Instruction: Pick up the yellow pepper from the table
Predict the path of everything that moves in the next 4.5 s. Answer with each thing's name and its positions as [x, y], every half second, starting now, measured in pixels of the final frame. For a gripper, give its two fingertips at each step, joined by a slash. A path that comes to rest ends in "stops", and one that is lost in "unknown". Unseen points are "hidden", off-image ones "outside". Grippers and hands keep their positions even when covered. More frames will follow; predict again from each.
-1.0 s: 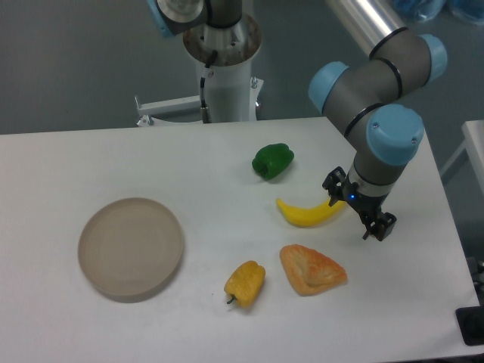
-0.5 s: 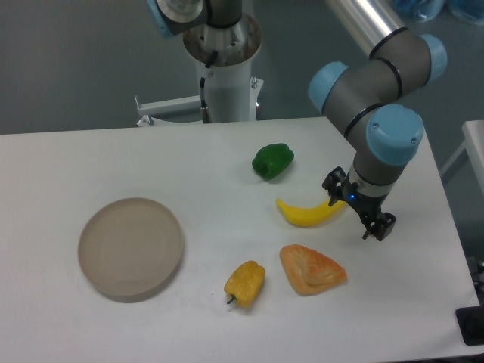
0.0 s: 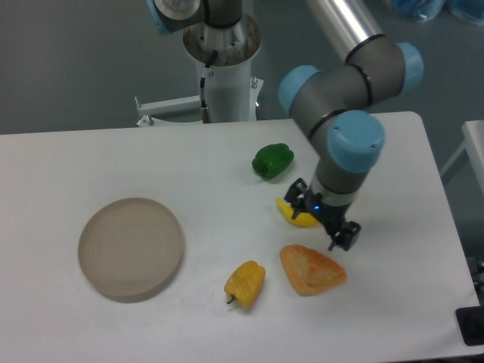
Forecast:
yellow pepper: [244, 284] [244, 284] [244, 284] [244, 284] [245, 283] [247, 283] [302, 253] [328, 231] [338, 222] [338, 222]
black robot gripper: [294, 216]/[331, 249] [255, 243]/[296, 270] [240, 258]/[280, 284] [234, 266]/[271, 290] [235, 269]/[267, 289] [237, 271]/[264, 288] [292, 240]/[320, 256] [320, 217]/[346, 236] [331, 209]/[355, 229] [331, 209]/[355, 230]

